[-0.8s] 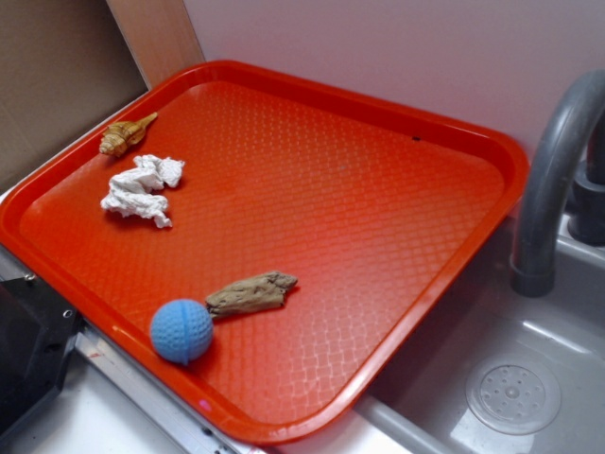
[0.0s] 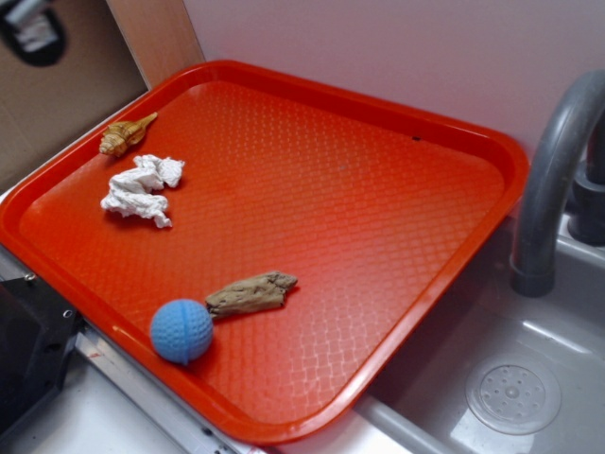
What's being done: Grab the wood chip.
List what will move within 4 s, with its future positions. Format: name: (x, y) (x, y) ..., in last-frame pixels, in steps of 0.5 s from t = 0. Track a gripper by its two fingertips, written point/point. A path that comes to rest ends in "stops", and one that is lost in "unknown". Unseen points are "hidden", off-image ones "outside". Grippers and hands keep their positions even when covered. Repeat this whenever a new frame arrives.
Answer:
brown wood chip: (251, 294) (251, 294) (251, 294) (251, 294) (251, 294) (251, 297) (248, 268) (218, 132) (191, 27)
robot's right gripper: (31, 15)/(64, 35) (195, 82)/(227, 123) (241, 151)/(271, 203) (257, 222)/(278, 280) (270, 266)/(285, 328) (273, 278)/(283, 317) (267, 261)/(277, 294) (251, 120)/(270, 137) outside

